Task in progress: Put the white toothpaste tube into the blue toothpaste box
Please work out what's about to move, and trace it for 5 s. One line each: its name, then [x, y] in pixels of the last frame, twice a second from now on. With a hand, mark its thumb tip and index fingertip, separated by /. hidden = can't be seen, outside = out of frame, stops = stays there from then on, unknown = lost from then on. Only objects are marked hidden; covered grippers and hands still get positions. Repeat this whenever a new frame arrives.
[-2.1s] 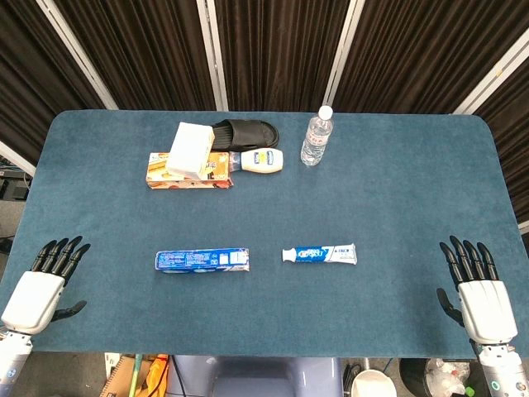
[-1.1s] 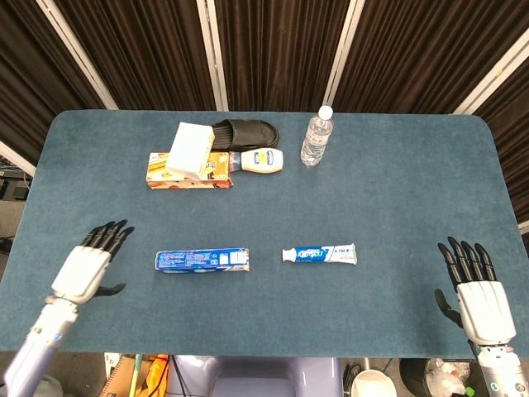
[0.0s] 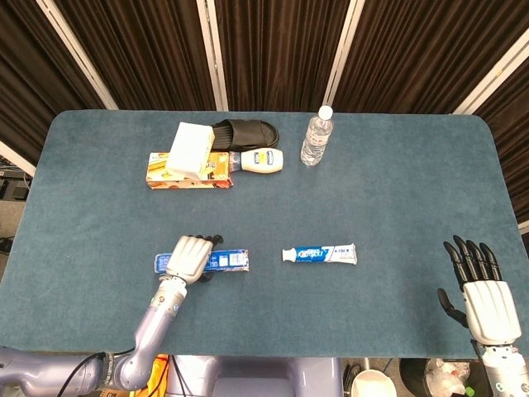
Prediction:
blue toothpaste box: [202, 261] [203, 264] [174, 233] [152, 218] [148, 220] [147, 218] [147, 219] [154, 222] [194, 226] [234, 224] [240, 225]
white and blue toothpaste tube: [320, 254] [320, 254] [320, 254] [320, 254] [320, 254] [320, 254] [318, 257] [322, 245] [359, 203] [374, 187] [371, 195]
left robot hand: [212, 275]/[222, 241] [214, 272]/[221, 245] [187, 243]/[196, 215] [166, 229]/[174, 202] [162, 229]/[167, 202] [160, 227]/[164, 200] [160, 227]/[164, 201] [166, 230]/[170, 203] [206, 235]/[210, 208] [247, 234]/[251, 208] [255, 234]/[257, 206]
right robot hand: [440, 289]/[445, 242] [441, 289]/[446, 242] [425, 263]/[425, 216] [366, 257]/[355, 215] [340, 271]/[326, 235] [341, 269]/[329, 237] [339, 270]/[331, 243] [340, 261]/[336, 236] [386, 215]/[378, 190] [405, 192]/[392, 173] [398, 197]/[384, 185]

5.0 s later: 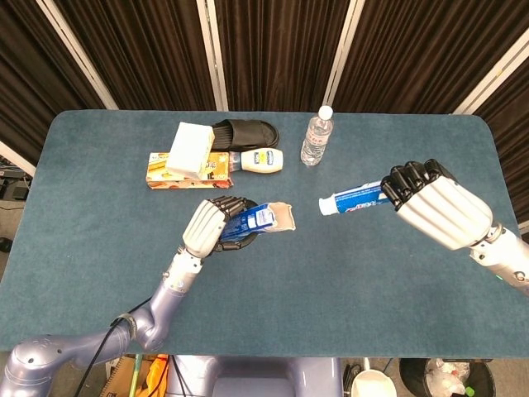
blue toothpaste box: [240, 225] [246, 224] [260, 226] [271, 224] [284, 225] [295, 225] [302, 223] [307, 221] stops
white and blue toothpaste tube: [371, 195] [365, 198] [355, 198] [352, 201] [348, 205] [348, 206] [349, 206] [355, 200] stops
left robot hand: [255, 234]/[257, 206] [261, 233]/[262, 203] [275, 235]/[277, 205] [284, 234]/[286, 204] [297, 236]/[299, 203] [307, 235]/[309, 201] [314, 233]/[317, 198] [322, 231]/[323, 195] stops
right robot hand: [398, 197]/[384, 185] [392, 198]/[374, 190] [383, 198]/[365, 189] [380, 201]/[363, 193] [376, 205]/[359, 198] [375, 206]/[357, 200] [376, 206]/[357, 199] [383, 200]/[364, 192] [384, 200]/[365, 188] [384, 201]/[364, 178] [384, 204]/[353, 183]

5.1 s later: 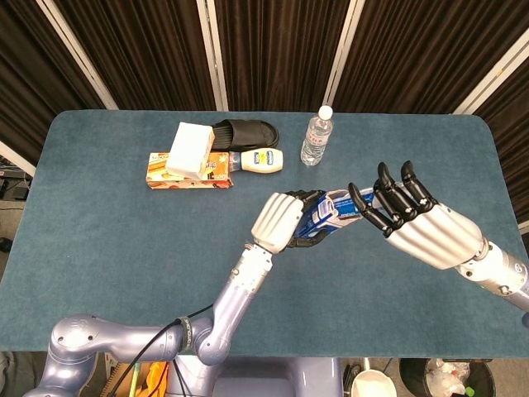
blue toothpaste box: [309, 221] [319, 226] [329, 224] [336, 220] [341, 217] [339, 219] [331, 217] [310, 211] [260, 211] [248, 220] [224, 231]
white and blue toothpaste tube: [355, 203] [360, 203] [360, 208] [364, 208] hidden hidden hidden [339, 204] [286, 202] [257, 216] hidden
left robot hand: [326, 232]/[326, 194] [336, 237]/[337, 198] [346, 234]/[345, 195] [351, 230]/[355, 193] [352, 230]/[356, 192] [349, 233]/[355, 197] [338, 232]/[344, 197] [315, 226]/[319, 191] [269, 226]/[262, 189] [254, 228]/[250, 199] [229, 238]/[232, 213]
right robot hand: [384, 204]/[351, 184] [383, 204]/[345, 185] [386, 209]/[349, 193] [394, 205]/[360, 188] [398, 207]/[357, 191] [401, 207]/[362, 187] [412, 194]/[381, 169] [448, 168]/[424, 135] [463, 171]/[459, 129] [469, 172]/[474, 128] [465, 177]/[474, 133]

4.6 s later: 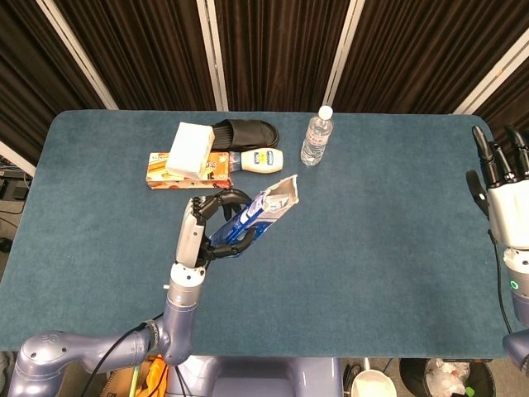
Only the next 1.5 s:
blue toothpaste box: [247, 222] [219, 233] [197, 242] [189, 245]
left robot hand: [253, 229]/[250, 202] [223, 240]/[227, 216] [196, 254]/[204, 221] [163, 263]/[170, 219]
right robot hand: [470, 172]/[476, 127] [463, 179]/[474, 134] [454, 189]/[465, 146] [452, 223]/[463, 178]

